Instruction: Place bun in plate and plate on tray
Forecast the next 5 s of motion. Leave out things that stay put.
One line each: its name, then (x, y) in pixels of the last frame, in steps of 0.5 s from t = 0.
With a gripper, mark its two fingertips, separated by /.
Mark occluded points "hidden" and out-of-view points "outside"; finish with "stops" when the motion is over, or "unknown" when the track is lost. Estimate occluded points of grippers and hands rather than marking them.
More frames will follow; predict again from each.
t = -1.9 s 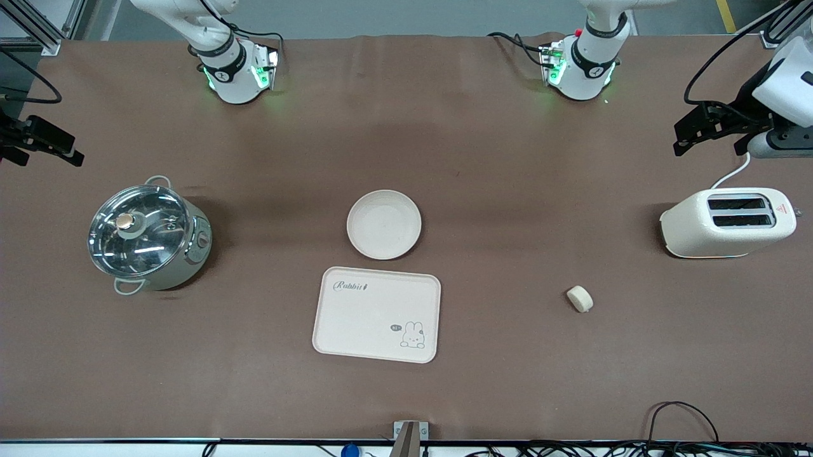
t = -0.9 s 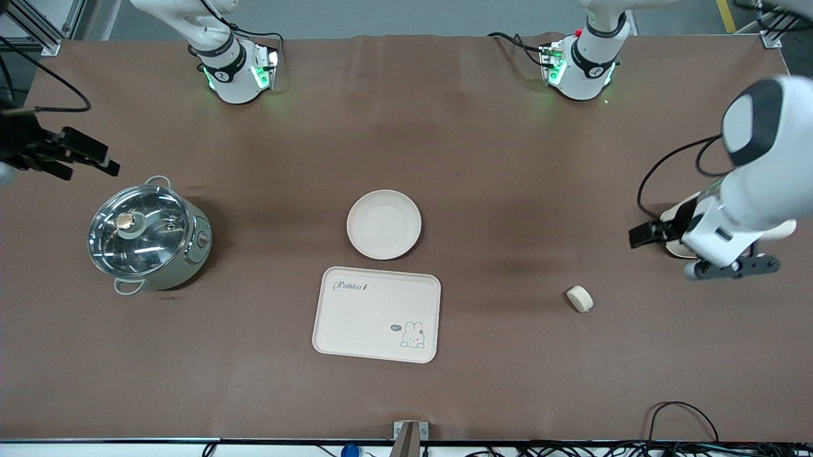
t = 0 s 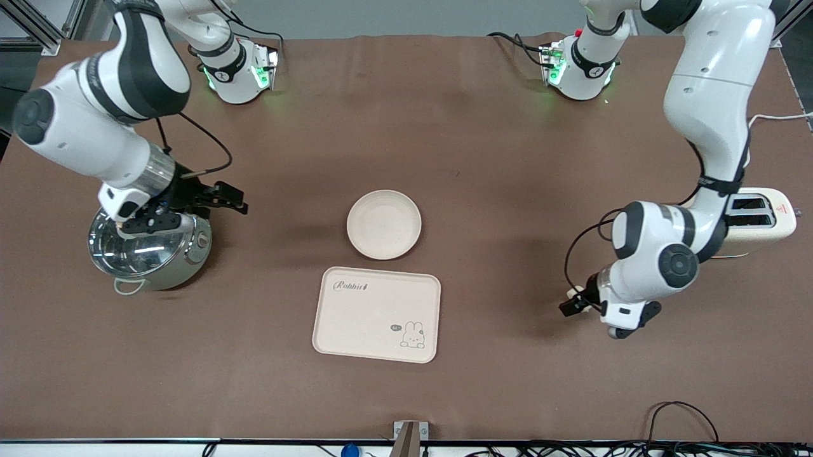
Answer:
robot's left gripper: (563, 308)/(589, 289) (560, 310)/(584, 293) (572, 314)/(596, 296) (580, 310)/(600, 296) (588, 303)/(594, 299) (545, 291)/(549, 289) (452, 249)/(457, 247) (412, 227)/(416, 225) (388, 233)/(398, 227) (372, 242)/(398, 224) (450, 266)/(480, 243)
robot's right gripper: (209, 215)/(244, 210) (282, 220)/(310, 219) (305, 220)/(333, 221) (328, 212)/(354, 215) (335, 215)/(353, 215) (338, 216)/(352, 216) (340, 216)/(352, 216) (344, 216)/(356, 216) (348, 215)/(356, 216) stops

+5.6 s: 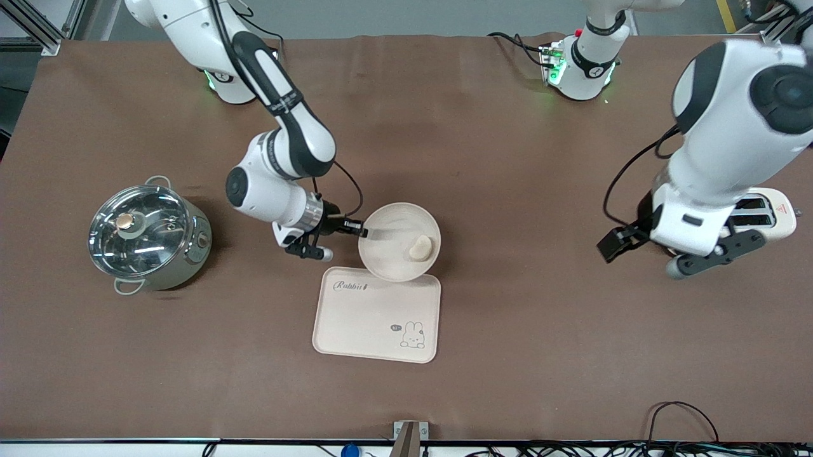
small white bun: (419, 248) (409, 275) (399, 303) (393, 320) stops
round cream plate: (399, 241) (388, 270) (378, 298) (371, 314) stops
robot's left gripper: (608, 257)/(653, 240) (674, 212)/(729, 202) (694, 172)/(749, 165) (692, 167)/(748, 161) (689, 167)/(744, 162) (687, 167)/(742, 162) (687, 164)/(743, 160) (681, 161)/(737, 158) stops
robot's right gripper: (364, 234)/(365, 234) (340, 285)/(341, 285) (338, 307)/(339, 307) (334, 307)/(335, 307) (328, 307)/(341, 308) (310, 307)/(339, 310) (204, 301)/(244, 297) (113, 272)/(161, 265) (24, 196)/(79, 194) (14, 165)/(69, 163) (20, 157)/(75, 155)

